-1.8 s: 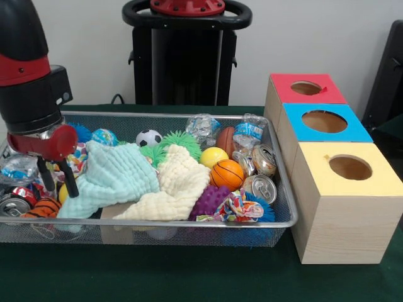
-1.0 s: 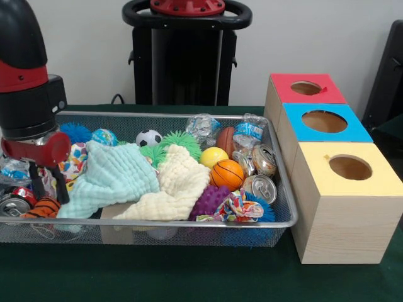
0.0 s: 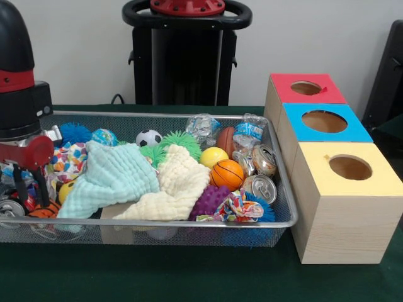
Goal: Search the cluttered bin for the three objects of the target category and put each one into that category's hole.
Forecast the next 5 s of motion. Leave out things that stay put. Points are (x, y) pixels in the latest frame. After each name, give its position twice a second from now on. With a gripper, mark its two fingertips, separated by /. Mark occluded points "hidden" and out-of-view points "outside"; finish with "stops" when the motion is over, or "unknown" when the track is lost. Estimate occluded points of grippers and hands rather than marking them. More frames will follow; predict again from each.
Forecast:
light blue cloth: (108, 181) (108, 181) (109, 181) (110, 181) (108, 181) (109, 181) (113, 177) (118, 172) (119, 172) (114, 177) (108, 179)
orange ball with black stripes: (43, 218) (44, 218) (43, 219) (45, 221) (44, 224) (49, 223) (52, 220) (48, 221) stops
yellow smiley ball: (74, 193) (74, 193) (75, 193) (76, 193) (73, 194) (75, 193) hidden (72, 195) (72, 195) (68, 197) (66, 197)
gripper: (40, 206)/(23, 201) (42, 208)/(25, 204) (59, 213)/(42, 209) (62, 218)/(45, 214) (47, 219)/(47, 219) (54, 217)/(54, 217) (74, 195)/(74, 195) (86, 164)/(86, 164) (87, 157)/(87, 157) (88, 189)/(72, 185) (89, 190)/(73, 186)

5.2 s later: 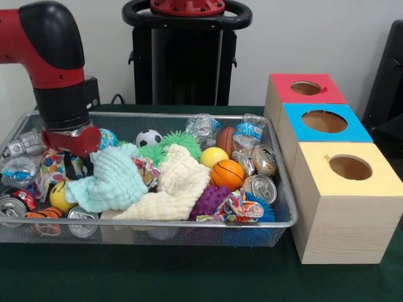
light blue cloth: (108, 179) (106, 178) (98, 180) (97, 181) (96, 181) (96, 181) (85, 181) (78, 181) (82, 181) (88, 182) (87, 182)
crushed black can: hidden hidden hidden hidden hidden hidden (101, 189) (100, 189) (105, 187) (111, 184) (111, 184)
crushed clear plastic bottle: (20, 172) (20, 172) (20, 172) (20, 172) (20, 172) (20, 172) (10, 171) (5, 170) (10, 174) (14, 179) (12, 180)
crumpled polka-dot paper: (60, 174) (60, 168) (60, 167) (60, 167) (60, 167) (60, 168) (60, 163) (59, 160) (61, 161) stops
gripper: (89, 188)/(73, 184) (95, 169)/(80, 164) (90, 154)/(75, 148) (77, 167)/(62, 161) (76, 184)/(57, 177) (75, 190)/(55, 183) (49, 195)/(32, 188) (33, 195)/(19, 188) (46, 202)/(30, 194) (70, 214)/(51, 207) (65, 226)/(47, 218)

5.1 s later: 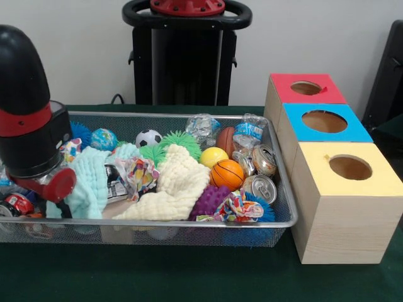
gripper: (65, 226)/(47, 218) (60, 226)/(42, 216) (59, 222)/(41, 213) (50, 210)/(31, 200) (47, 211)/(25, 201) (45, 246)/(21, 236) (49, 250)/(27, 242) (35, 223)/(16, 214) (34, 200)/(15, 192) (46, 209)/(26, 201) (69, 221)/(49, 214)

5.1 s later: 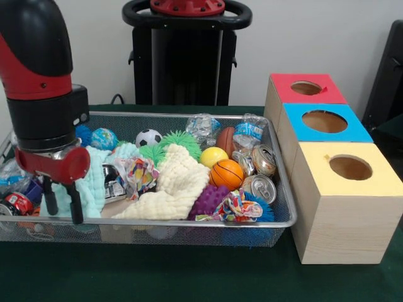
light blue cloth: (82, 181) (82, 181) (79, 171) (79, 163) (82, 165) (77, 172) stops
gripper: (70, 221)/(51, 215) (76, 213)/(57, 208) (63, 186)/(48, 181) (60, 179)/(45, 174) (79, 180)/(62, 175) (51, 145)/(37, 139) (8, 109)/outside (26, 139)/(15, 132) (43, 161)/(30, 154) (10, 168)/outside outside

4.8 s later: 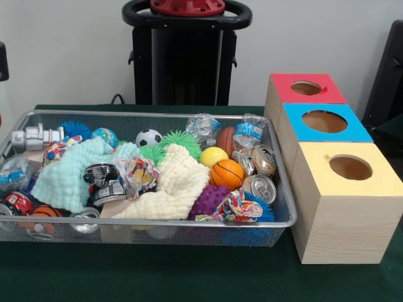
gripper: outside (9, 193)/outside (32, 199)/(15, 190) (33, 204)/(16, 195) (41, 211)/(25, 202) (47, 216)/(30, 207) (52, 218)/(35, 209) (52, 219)/(34, 210) (52, 220)/(34, 211) (46, 228)/(29, 220) (42, 238)/(25, 230)

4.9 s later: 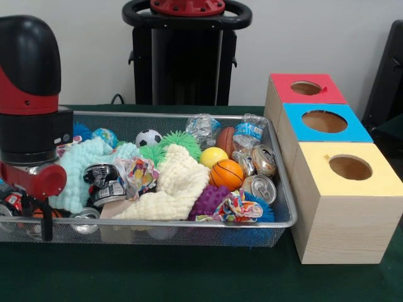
crushed clear plastic bottle: (13, 174) (13, 174) (13, 174) (13, 174) (13, 174) (13, 174) (12, 174) (7, 169) (8, 168) (11, 171) (11, 171)
gripper: (42, 238)/(26, 230) (42, 234)/(26, 226) (37, 218)/(22, 211) (33, 198)/(19, 191) (47, 203)/(32, 196) (72, 211)/(56, 205) (71, 215)/(56, 209) (34, 204)/(24, 198) (39, 200)/(29, 194) (64, 211)/(51, 205) (58, 215)/(46, 208)

